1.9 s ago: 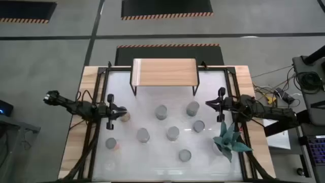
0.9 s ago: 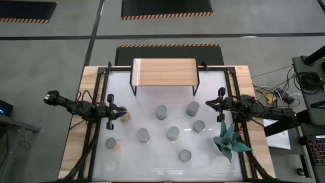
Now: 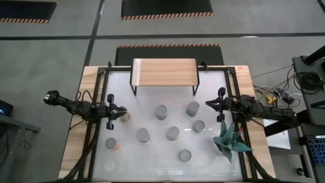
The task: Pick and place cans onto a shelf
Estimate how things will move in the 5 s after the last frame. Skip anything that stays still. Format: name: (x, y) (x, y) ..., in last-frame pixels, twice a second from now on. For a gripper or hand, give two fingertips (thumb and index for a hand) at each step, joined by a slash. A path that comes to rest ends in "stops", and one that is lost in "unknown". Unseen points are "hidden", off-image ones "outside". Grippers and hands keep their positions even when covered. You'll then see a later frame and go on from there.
robot's left gripper: (127, 111)/(126, 112) (127, 111)/(126, 112) (127, 111)/(126, 112) (127, 111)/(126, 112) (124, 108)/(124, 109) (115, 101)/(115, 102) (109, 97)/(108, 99) (107, 97)/(106, 99) (110, 98)/(110, 100) stops
robot's right gripper: (204, 104)/(204, 104) (204, 104)/(204, 104) (204, 104)/(204, 104) (204, 104)/(204, 104) (204, 103)/(204, 103) (206, 98)/(206, 98) (194, 99)/(194, 98) (188, 106)/(188, 106) (184, 118)/(184, 118) (187, 115)/(187, 114) (183, 117)/(183, 116)

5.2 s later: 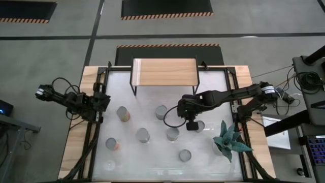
silver-topped tin can: (161, 112) (161, 112) (161, 112) (161, 112) (161, 112) (161, 112) (161, 112) (161, 113) (152, 99) (149, 80) (148, 76)
robot's right gripper: (182, 117)/(182, 117) (178, 116)/(178, 116) (167, 116)/(167, 116) (160, 113)/(160, 110) (162, 116)/(163, 104) (161, 116)/(164, 104) (158, 115)/(161, 106) (159, 116)/(161, 106) (152, 100)/(155, 88) (148, 79)/(151, 69) (147, 76)/(150, 66)

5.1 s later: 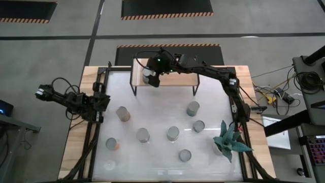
robot's right gripper: (147, 76)/(150, 66) (147, 74)/(150, 63) (156, 74)/(158, 69) (153, 71)/(153, 70) (157, 80)/(157, 80) (168, 120)/(168, 120) (179, 132)/(179, 132) (178, 134)/(178, 131) (179, 140)/(181, 127) (178, 142)/(179, 129) (172, 138)/(174, 127)

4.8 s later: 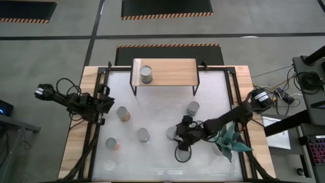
tin can with yellowish label: (172, 134) (171, 132) (171, 127) (165, 91) (166, 63) (158, 63) (156, 64) (156, 65) (156, 65) (155, 65) (152, 65)
human hand: outside outside outside outside outside (183, 181)/(186, 176) (178, 177)/(183, 171) (185, 178)/(189, 173) (189, 182)/(192, 177) (181, 182)/(184, 179) (179, 182)/(181, 180)
robot's right gripper: (173, 139)/(175, 127) (172, 138)/(173, 129) (171, 130)/(172, 121) (165, 95)/(167, 85) (166, 67)/(169, 58) (157, 65)/(160, 57) (157, 67)/(159, 58) (158, 67)/(161, 56) (167, 65)/(169, 59) (159, 58)/(159, 58) (157, 61)/(157, 61)

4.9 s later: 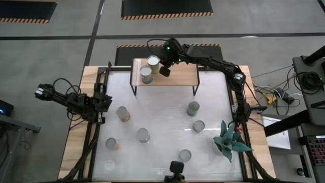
tin can with yellowish label: (153, 65) (148, 65) stops
tin can with green label: (192, 109) (192, 109) (192, 109) (192, 109) (192, 109) (192, 109) (192, 109) (192, 109) (186, 108) (173, 99) (165, 82)
robot's right gripper: (159, 62)/(159, 62) (155, 61)/(155, 61) (154, 60)/(154, 60) (166, 82)/(166, 82) (189, 108)/(189, 108) (196, 108)/(198, 105) (193, 113)/(199, 104) (190, 112)/(197, 104) (187, 111)/(193, 105) (169, 105)/(176, 98) (163, 81)/(171, 75)

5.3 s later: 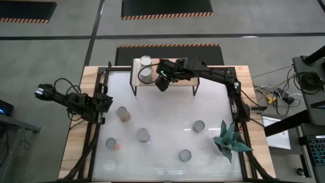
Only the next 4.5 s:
robot's left gripper: (112, 98)/(112, 100) (112, 98)/(112, 100) (112, 98)/(112, 100) (112, 99)/(112, 100) (112, 99)/(112, 100) (113, 99)/(112, 101) (115, 100)/(114, 102) (138, 118)/(138, 119) (130, 132)/(131, 133) (143, 134)/(143, 135)
robot's right gripper: (163, 80)/(171, 74) (162, 77)/(171, 70) (173, 76)/(181, 68) (170, 80)/(171, 79) (164, 79)/(164, 79) (165, 79)/(165, 79) (167, 112)/(167, 112) (167, 125)/(167, 125) stops

